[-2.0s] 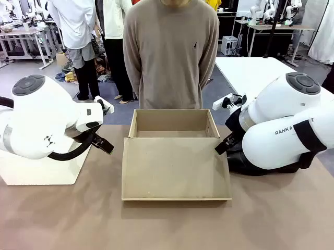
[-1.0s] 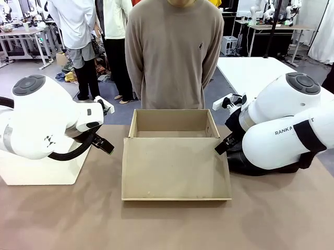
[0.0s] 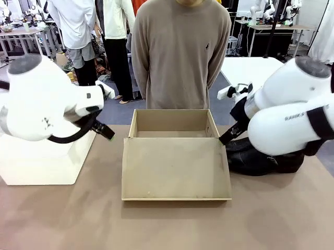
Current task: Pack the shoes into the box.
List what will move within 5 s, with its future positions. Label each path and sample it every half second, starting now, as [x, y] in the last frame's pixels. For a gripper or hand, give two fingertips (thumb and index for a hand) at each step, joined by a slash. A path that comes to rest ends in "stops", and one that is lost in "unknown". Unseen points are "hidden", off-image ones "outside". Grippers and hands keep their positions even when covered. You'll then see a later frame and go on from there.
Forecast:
white tissue paper: [44, 133] [44, 133] [44, 133] [44, 133] [44, 133] [44, 133] [45, 132] [48, 125] [51, 119] [127, 72] [159, 84]
hand on the left: outside outside outside outside outside outside [119, 98]/[114, 103] [88, 92]/[83, 96] [56, 86]/[51, 90] [137, 53]/[130, 55] [181, 65]/[182, 70]
hand on the right: outside outside outside outside outside outside outside outside [196, 105]/[201, 112] [169, 71]/[154, 96] [188, 66]/[181, 95]
robot's left gripper: [111, 140]/[94, 130] [111, 119]/[93, 108] [109, 111]/[94, 97] [102, 107]/[94, 91] [95, 107]/[91, 88] stops
robot's right gripper: [238, 133]/[221, 144] [248, 112]/[230, 122] [246, 103]/[230, 114] [247, 94]/[238, 108] [248, 96]/[242, 110] [249, 96]/[243, 111] [250, 96]/[243, 111] [250, 96]/[244, 111] [255, 94]/[250, 108] [270, 91]/[272, 108] [275, 90]/[280, 108]

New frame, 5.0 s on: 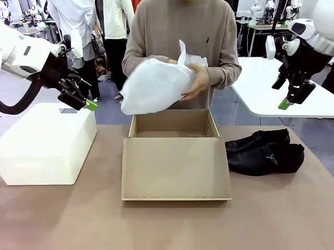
white tissue paper: [159, 84] [175, 102] [179, 124] [179, 140] [177, 137] [177, 143] [177, 149] [176, 153] stops
hand on the left: [181, 65]/[182, 70] [181, 70]/[178, 78] [147, 94]/[148, 101] [144, 85]/[144, 92] [163, 85]/[167, 94] [183, 122]/[182, 136] [205, 136]/[204, 156] [208, 140]/[206, 162] [197, 138]/[194, 161] [202, 147]/[201, 168] [204, 154]/[205, 175]
hand on the right: [188, 66]/[181, 95] [208, 97]/[202, 110] [212, 91]/[210, 103] [206, 73]/[207, 93] [201, 84]/[199, 91] [193, 97]/[195, 101] [193, 103]/[195, 110] [186, 111]/[190, 119] [176, 119]/[180, 129] [174, 130]/[179, 139] [176, 134]/[184, 141]
robot's right gripper: [275, 90]/[280, 108] [275, 90]/[280, 108] [277, 93]/[283, 110] [280, 100]/[288, 115] [279, 106]/[287, 120] [279, 106]/[287, 120] [278, 108]/[285, 122] [274, 114]/[279, 127] [272, 118]/[277, 131] [271, 122]/[276, 135] [268, 125]/[273, 137]

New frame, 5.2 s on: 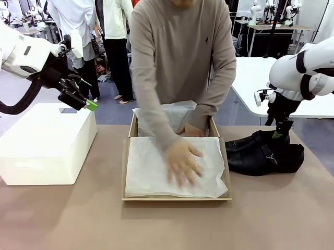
black leather shoe: [256, 143] [256, 143] [256, 143] [257, 143] [262, 139] [267, 127] [272, 116] [276, 108] [273, 108] [256, 99] [228, 98]
hand on the left: [201, 155]/[201, 176] [180, 122]/[180, 137] [164, 105]/[164, 115] [157, 110]/[157, 119] [164, 106]/[163, 112] [128, 102]/[122, 107] [127, 108]/[122, 113] [135, 115]/[132, 120] outside outside outside
hand on the right: [177, 132]/[186, 140] [176, 114]/[179, 124] [179, 105]/[179, 115] [188, 109]/[187, 118] [192, 105]/[190, 113] [205, 106]/[209, 113] [211, 114]/[216, 120] [214, 121]/[217, 127] outside outside outside
robot's right gripper: [268, 126]/[274, 139] [268, 130]/[274, 141] [270, 134]/[273, 141] [271, 138]/[272, 138] [275, 134]/[275, 135] [282, 121]/[283, 121] [292, 106]/[292, 107] [294, 103]/[294, 103] [292, 105]/[292, 105] [278, 93]/[278, 93] [249, 86]/[249, 86]

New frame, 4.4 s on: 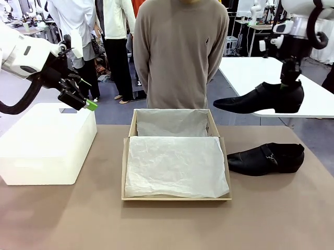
black leather shoe: [262, 99] [234, 98] [206, 97] [186, 102] [180, 107] [179, 113] [177, 120] [176, 126] [177, 131] [177, 135] [177, 135]
robot's right gripper: [282, 96]/[282, 96] [256, 86]/[256, 86] [226, 88]/[226, 89] [205, 97]/[205, 97] [200, 102]/[200, 102] [199, 107]/[198, 108] [197, 114]/[197, 114] [195, 118]/[194, 119] [195, 119]/[195, 121] [198, 111]/[197, 117] [200, 103]/[199, 112]

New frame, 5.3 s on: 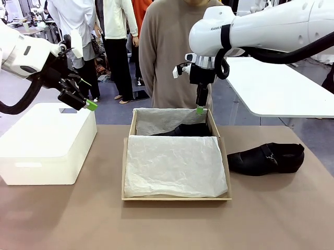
black leather shoe: [177, 135] [177, 135] [177, 135] [177, 135] [177, 135] [175, 127] stops
white tissue paper: [175, 154] [175, 154] [175, 154] [175, 154] [175, 154] [175, 154] [175, 154] [175, 154] [175, 154] [175, 154] [175, 147]
hand on the left: outside outside [148, 118]/[144, 123] [168, 94]/[165, 102] [182, 122]/[181, 130] [182, 116]/[178, 122] [175, 115]/[173, 125] [173, 117]/[172, 129] [172, 116]/[171, 125] [145, 106]/[140, 117] [144, 91]/[139, 99]
hand on the right: outside outside [211, 121]/[214, 127] [212, 105]/[217, 110] [195, 121]/[197, 131] [189, 119]/[187, 132] [186, 118]/[183, 132] [184, 120]/[181, 132] [185, 117]/[181, 131] [193, 106]/[205, 117] [199, 92]/[207, 100]
robot's right gripper: [200, 105]/[199, 113] [218, 93]/[219, 102] [254, 96]/[259, 105] [270, 109]/[278, 121] [269, 112]/[277, 123] [269, 112]/[277, 123] [280, 122]/[288, 133] [278, 129]/[284, 141] [277, 134]/[283, 146] [279, 137]/[285, 148] [280, 140]/[285, 151]

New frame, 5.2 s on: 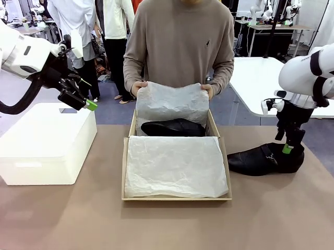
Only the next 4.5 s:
black leather shoe: [265, 159] [265, 159] [265, 159] [265, 159] [266, 159] [271, 156] [281, 146] [287, 135] [289, 127] [288, 128]
white tissue paper: [175, 143] [175, 153] [175, 158] stops
hand on the left: [147, 84]/[142, 91] [147, 113]/[155, 116] [164, 121]/[162, 131] [171, 123]/[160, 134] [169, 125]/[156, 137] [168, 106]/[160, 118] [165, 90]/[162, 98] [155, 109]/[151, 115] [145, 114]/[141, 120] outside
hand on the right: [201, 86]/[205, 94] [205, 108]/[196, 114] [190, 122]/[187, 132] [181, 129]/[186, 137] [181, 133]/[188, 139] [186, 118]/[192, 125] [201, 106]/[205, 114] [214, 122]/[217, 128] [212, 121]/[215, 128] outside
robot's right gripper: [278, 141]/[284, 153] [277, 143]/[282, 155] [275, 145]/[280, 157] [275, 151]/[278, 157] [277, 155]/[277, 155] [280, 152]/[280, 153] [293, 142]/[293, 143] [301, 130]/[301, 131] [303, 126]/[304, 126] [302, 126]/[302, 126]

